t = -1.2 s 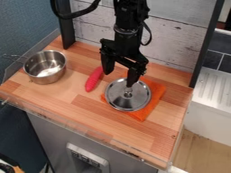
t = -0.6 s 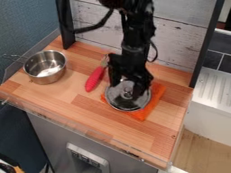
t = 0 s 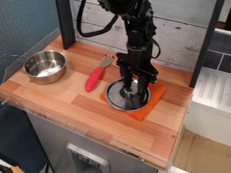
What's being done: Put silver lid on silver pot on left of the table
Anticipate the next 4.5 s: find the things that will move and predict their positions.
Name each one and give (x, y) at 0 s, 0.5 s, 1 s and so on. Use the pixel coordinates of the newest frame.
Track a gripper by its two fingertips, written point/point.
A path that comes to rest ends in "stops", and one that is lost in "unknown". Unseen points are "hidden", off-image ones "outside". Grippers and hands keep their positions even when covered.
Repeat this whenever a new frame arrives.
silver pot lid: (127, 94) (126, 96) (124, 98) (124, 98) (125, 96) (96, 83) (67, 69) (53, 63) (49, 63) (45, 64)
orange folded cloth: (134, 95) (132, 97) (131, 99) stops
black robot gripper: (127, 87)/(140, 93) (124, 86)/(135, 92) (119, 86)/(136, 96) (120, 95)/(130, 101) (121, 96)/(127, 99) (92, 82)/(98, 84) (63, 68)/(69, 70) (49, 62)/(58, 64) (45, 62)/(57, 64) (42, 62)/(57, 65)

